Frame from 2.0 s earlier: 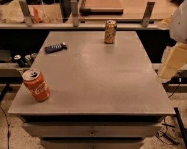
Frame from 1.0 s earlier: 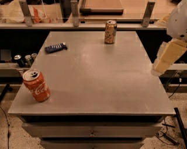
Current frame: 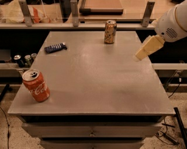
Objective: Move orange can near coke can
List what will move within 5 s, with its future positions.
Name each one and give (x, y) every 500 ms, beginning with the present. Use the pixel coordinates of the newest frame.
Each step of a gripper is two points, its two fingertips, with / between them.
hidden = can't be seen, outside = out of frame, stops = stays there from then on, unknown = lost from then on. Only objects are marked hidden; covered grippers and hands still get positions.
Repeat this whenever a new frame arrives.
robot gripper: (135, 59)/(150, 24) (133, 58)/(149, 25) (125, 54)/(144, 26) (117, 51)/(139, 28) (111, 50)/(135, 31) (108, 47)/(130, 31) (104, 44)/(124, 30) (101, 42)/(119, 28) (99, 41)/(117, 28) (98, 40)/(116, 28) (98, 40)/(115, 27)

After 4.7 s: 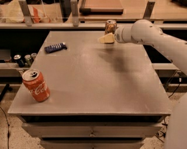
orange soda can: (110, 32) (110, 32) (110, 32) (110, 32) (109, 32) (110, 32) (112, 28) (112, 24) (109, 22) (105, 27) (101, 32)
robot gripper: (98, 40)/(116, 28) (97, 40)/(115, 27) (97, 39)/(115, 27) (99, 38)/(113, 29) (103, 37)/(110, 32) (104, 36)/(110, 31) (105, 33)/(112, 28) (105, 30)/(112, 24) (102, 29)/(109, 21) (99, 35)/(105, 25) (97, 41)/(102, 29)

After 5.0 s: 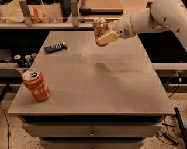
orange soda can: (101, 32) (100, 33) (96, 38) (89, 48) (80, 56) (74, 62) (68, 66) (63, 69) (58, 72) (57, 73) (57, 74)
robot gripper: (97, 41)/(102, 29) (96, 42)/(101, 30) (93, 49)/(97, 35) (86, 59)/(90, 44) (79, 67)/(82, 52) (73, 74)/(75, 57) (68, 78)/(70, 60) (62, 82)/(64, 63) (58, 84)/(59, 65) (57, 85)/(59, 66) (57, 86)/(59, 67)

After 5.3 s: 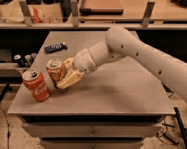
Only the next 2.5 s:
robot gripper: (57, 86)/(59, 67) (57, 85)/(59, 67) (60, 88)/(59, 64) (66, 93)/(59, 59) (73, 93)/(64, 56) (79, 90)/(69, 54)

